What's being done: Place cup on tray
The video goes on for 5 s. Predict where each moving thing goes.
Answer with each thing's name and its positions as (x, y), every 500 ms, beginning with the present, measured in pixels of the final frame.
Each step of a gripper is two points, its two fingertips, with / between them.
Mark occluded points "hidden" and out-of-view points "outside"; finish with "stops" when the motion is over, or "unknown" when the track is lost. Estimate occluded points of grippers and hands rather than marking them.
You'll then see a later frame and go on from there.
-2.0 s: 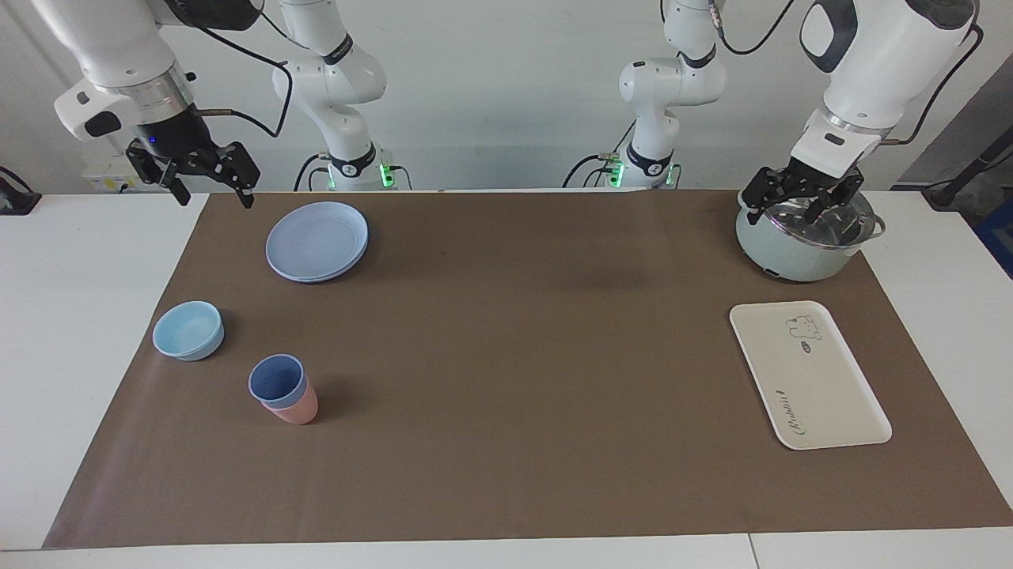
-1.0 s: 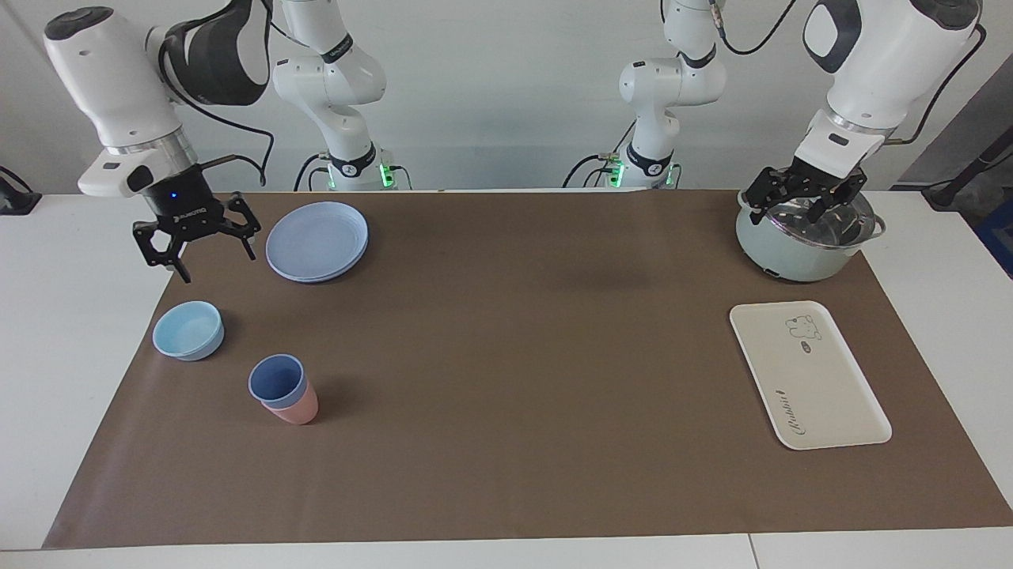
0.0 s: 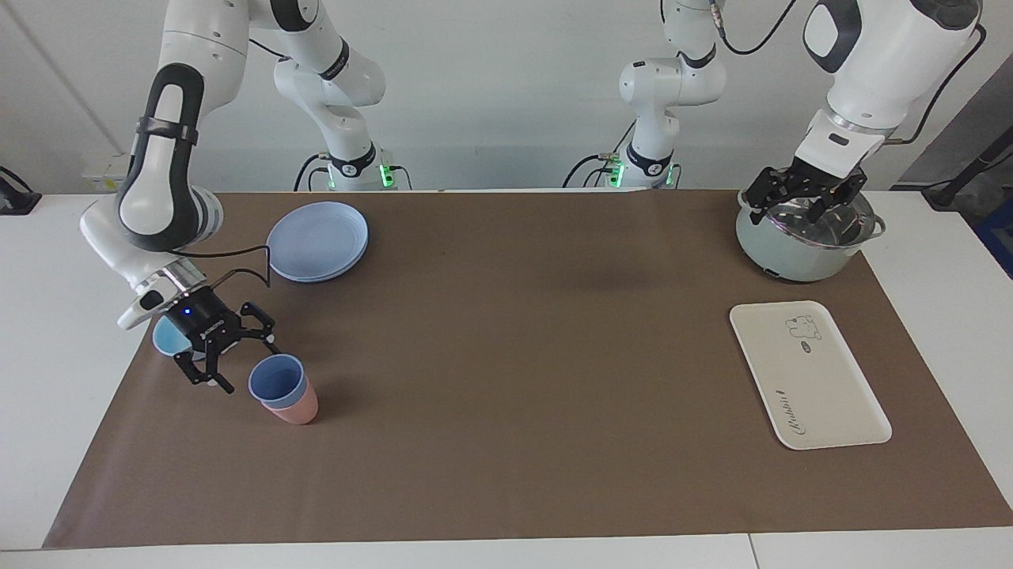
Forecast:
blue cup: (282, 387) (283, 388) (285, 390) (290, 390) (300, 382) (313, 347) (363, 305) (416, 279) (447, 263) (463, 273) (462, 272)
pink cup: (288, 397) (289, 398) (292, 399) (296, 399) (305, 391) (308, 351) (346, 308) (394, 281) (421, 264) (437, 272) (435, 270)
robot's left gripper: (757, 219)/(810, 218) (757, 219)/(810, 218) (757, 219)/(810, 218) (757, 219)/(810, 218) (757, 219)/(810, 218) (757, 219)/(810, 218) (752, 219)/(805, 217) (721, 217)/(773, 218) (656, 242)/(693, 245) (566, 268)/(594, 269) (523, 278)/(539, 278)
robot's right gripper: (235, 392)/(278, 358) (253, 405)/(295, 371) (270, 409)/(310, 374) (280, 415)/(315, 386) (299, 406)/(335, 374) (288, 373)/(326, 341) (323, 325)/(358, 293) (383, 294)/(415, 265) (414, 279)/(444, 252) (426, 287)/(455, 260) (424, 287)/(453, 260)

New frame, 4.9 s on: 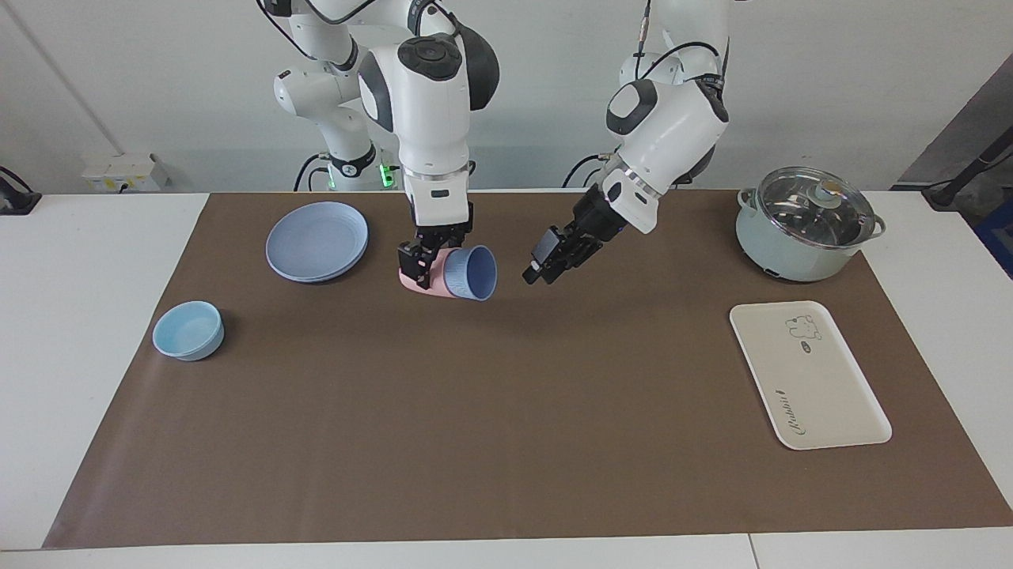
blue cup: (462, 272) (462, 272) (462, 272) (462, 272) (484, 276) (592, 309) (749, 330) (834, 334) (845, 343) (839, 355) (836, 360)
pink cup: (435, 270) (435, 270) (435, 270) (435, 270) (435, 270) (426, 280) (380, 320) (318, 372) (286, 399) (281, 411) (284, 416)
robot's left gripper: (528, 279)/(545, 279) (498, 268)/(513, 269) (485, 271)/(497, 271) (488, 277)/(490, 277) (500, 275)/(502, 275) (623, 315)/(625, 315) (799, 338)/(801, 337) (889, 325)/(891, 324) (880, 334)/(882, 333) (868, 354)/(870, 353) (867, 356)/(881, 351)
robot's right gripper: (424, 287)/(453, 260) (424, 287)/(453, 260) (424, 287)/(453, 260) (424, 287)/(453, 261) (423, 287)/(452, 261) (422, 289)/(452, 263) (360, 331)/(401, 302) (296, 396)/(341, 363) (268, 419)/(308, 387) (263, 429)/(300, 398) (270, 433)/(307, 402)

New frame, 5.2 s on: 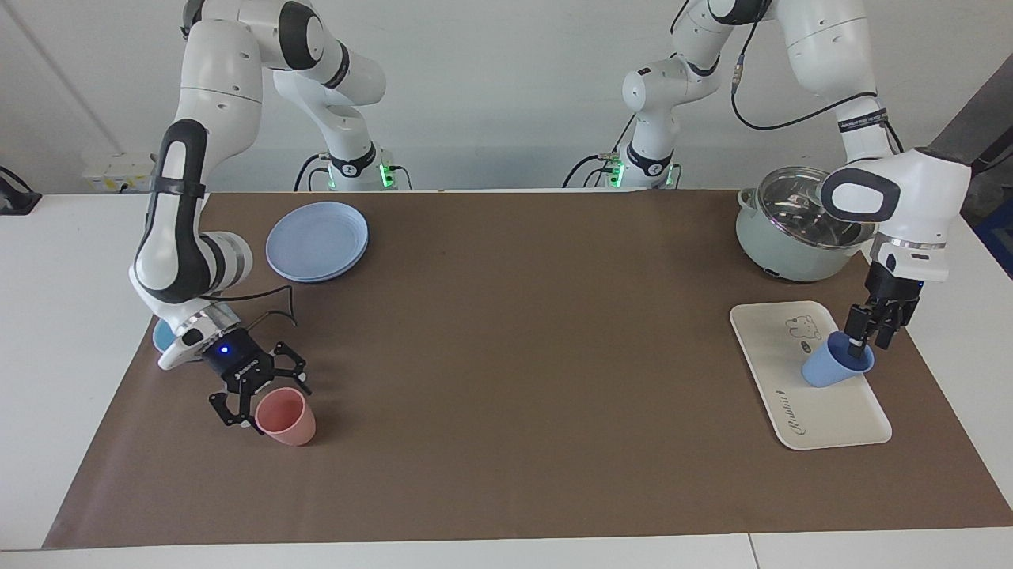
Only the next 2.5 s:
robot's left gripper: (859, 354)/(883, 347) (850, 319)/(879, 319) (808, 258)/(855, 264) (783, 215)/(829, 220) (775, 225)/(820, 224) (770, 225)/(814, 226)
robot's right gripper: (267, 433)/(310, 397) (252, 424)/(299, 386) (219, 369)/(269, 330) (214, 305)/(267, 273) (204, 246)/(267, 235) (191, 196)/(252, 195)

